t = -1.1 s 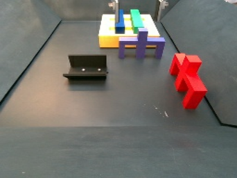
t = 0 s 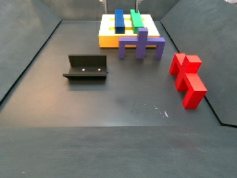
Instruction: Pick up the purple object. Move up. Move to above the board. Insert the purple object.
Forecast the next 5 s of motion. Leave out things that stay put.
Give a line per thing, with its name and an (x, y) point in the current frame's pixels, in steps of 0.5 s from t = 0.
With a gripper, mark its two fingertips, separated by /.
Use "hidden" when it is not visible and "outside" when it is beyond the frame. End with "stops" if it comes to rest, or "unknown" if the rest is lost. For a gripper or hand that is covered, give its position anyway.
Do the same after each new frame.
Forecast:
purple three-legged block: (141, 44) (141, 44) (141, 44) (141, 43) (141, 43) (141, 43) (141, 42) (141, 42) (142, 33) (145, 18) (148, 3)
gripper: (107, 12)/(134, 12) (120, 24)/(145, 22) (129, 29)/(154, 28) (129, 34)/(153, 32) (129, 36)/(154, 35) (134, 35)/(149, 34) (134, 35)/(145, 34) (134, 34)/(145, 34) (134, 34)/(145, 33) (136, 20)/(147, 20) outside

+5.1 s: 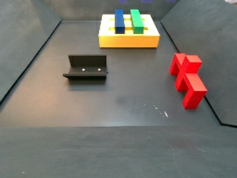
purple three-legged block: (148, 0) hidden hidden hidden hidden (124, 0) (126, 0) (128, 2) (129, 7) (128, 7) (128, 11)
gripper: outside outside outside outside outside outside outside outside outside outside (123, 4)/(132, 4)

